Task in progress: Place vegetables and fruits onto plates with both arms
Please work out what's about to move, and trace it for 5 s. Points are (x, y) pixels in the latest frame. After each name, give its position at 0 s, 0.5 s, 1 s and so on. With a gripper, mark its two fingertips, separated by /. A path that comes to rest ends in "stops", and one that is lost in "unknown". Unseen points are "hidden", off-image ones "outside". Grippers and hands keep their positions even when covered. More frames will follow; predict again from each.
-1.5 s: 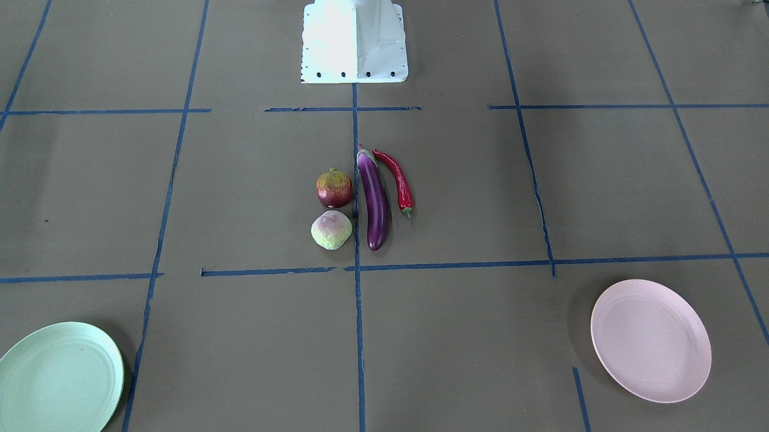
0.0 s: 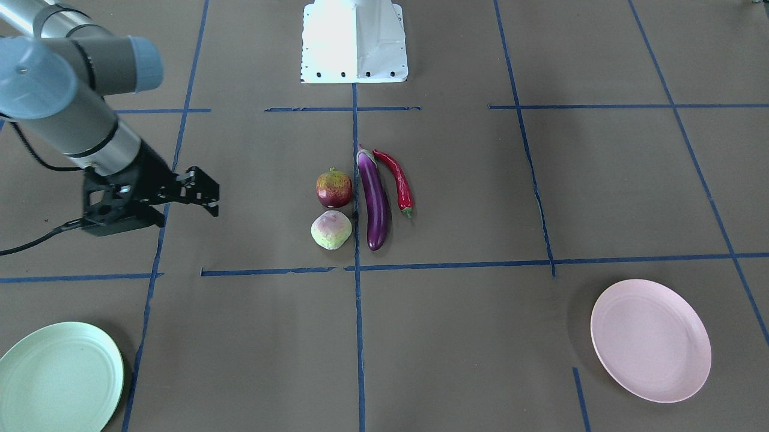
red pomegranate: (334, 188) (334, 188) (334, 188) (334, 188) (334, 188) (334, 188) (302, 210) (238, 254) (171, 298) (82, 352) (55, 351)
robot's right gripper: (239, 212)/(191, 220) (331, 182)/(285, 185) (361, 173)/(317, 174) (359, 182)/(316, 183) (362, 187)/(320, 187) (359, 189)/(319, 190) (353, 182)/(316, 183) (303, 194)/(261, 197) (188, 293)/(140, 303) (80, 351)/(30, 365) (59, 343)/(8, 357)

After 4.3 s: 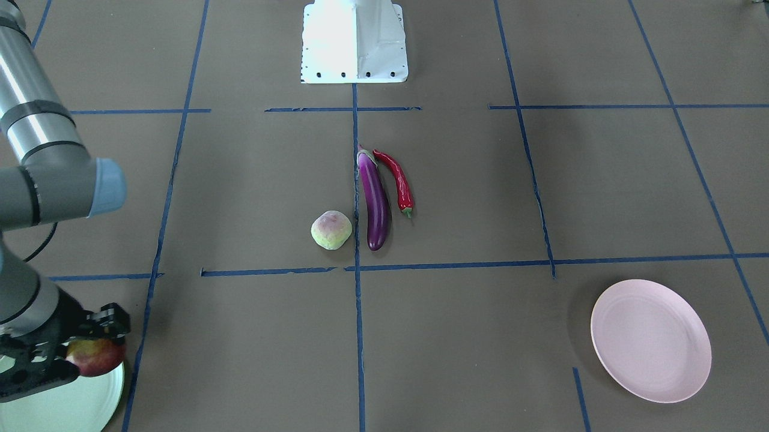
red pomegranate: (95, 353) (67, 352) (42, 350) stops
pale green-pink peach: (332, 229) (332, 229) (332, 229) (332, 229) (332, 229) (332, 229) (332, 230) (332, 231) (330, 233) (212, 301) (93, 369)
robot's right gripper: (123, 340)/(73, 353) (60, 346)/(11, 360) (70, 347)/(11, 362) (161, 336)/(102, 348) (327, 271)/(273, 280) (379, 227)/(332, 239) (364, 224)/(321, 237) (356, 222)/(314, 236) (351, 226)/(317, 238) (270, 285)/(227, 299) (118, 361)/(68, 379)

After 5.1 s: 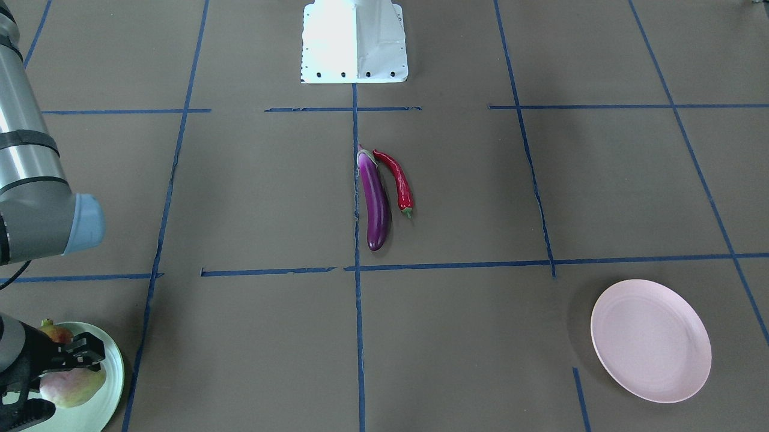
pale green-pink peach: (72, 382) (78, 381) (83, 381) (91, 383) stops
robot's left gripper: outside outside outside outside (760, 177)/(708, 165) (639, 181)/(591, 175) (525, 176)/(480, 177) (432, 175)/(389, 181) (393, 176)/(353, 184) (386, 182)/(350, 190) (371, 186)/(356, 189)
robot's right gripper: (98, 367)/(49, 385) (64, 368)/(15, 383) (55, 381)/outside outside outside outside outside stops

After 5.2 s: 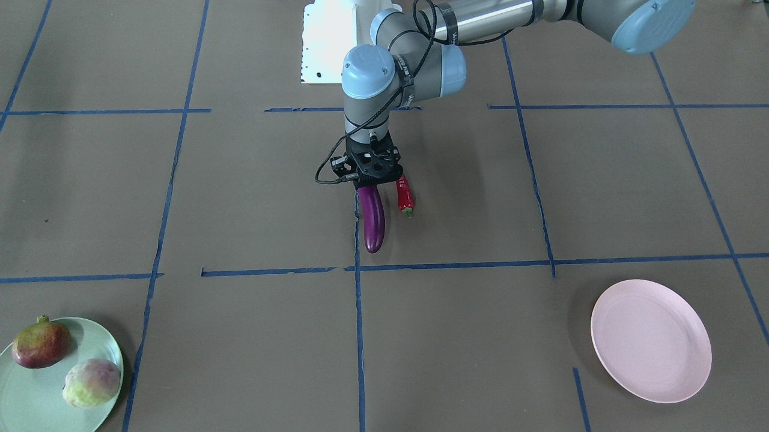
purple eggplant: (370, 202) (462, 241) (558, 283) (628, 329) (638, 332) (648, 336) stops
red chili pepper: (398, 181) (398, 181) (398, 181) (398, 181) (398, 181) (398, 181) (398, 181) (398, 181) (403, 185) (413, 193) (422, 200)
robot's left gripper: (378, 190)/(363, 193) (472, 222)/(456, 226) (583, 275)/(568, 278) (635, 308)/(621, 310) (652, 313)/(627, 317) (635, 292)/(590, 297) (515, 219)/(473, 228) (432, 173)/(393, 182) (417, 172)/(384, 180) (409, 176)/(387, 182) (416, 190)/(407, 193)

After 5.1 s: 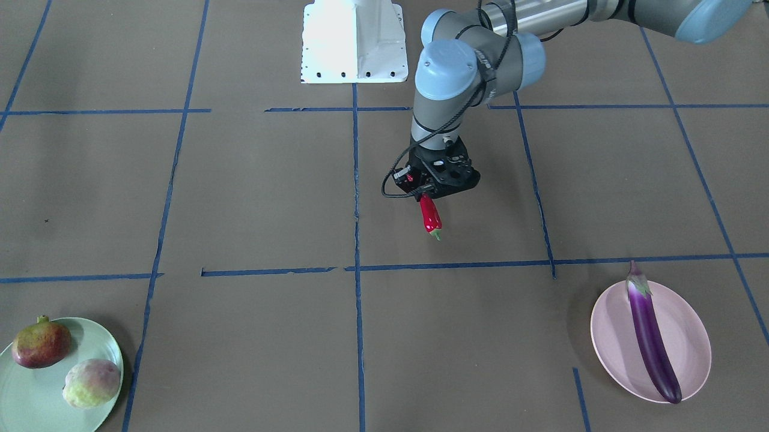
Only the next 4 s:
red chili pepper: (424, 202) (505, 261) (585, 320) (625, 347) stops
robot's left gripper: (426, 198)/(417, 200) (556, 268)/(546, 271) (639, 333)/(629, 336) (662, 331)/(626, 339) (707, 282)/(661, 284) outside/(725, 183) outside outside outside

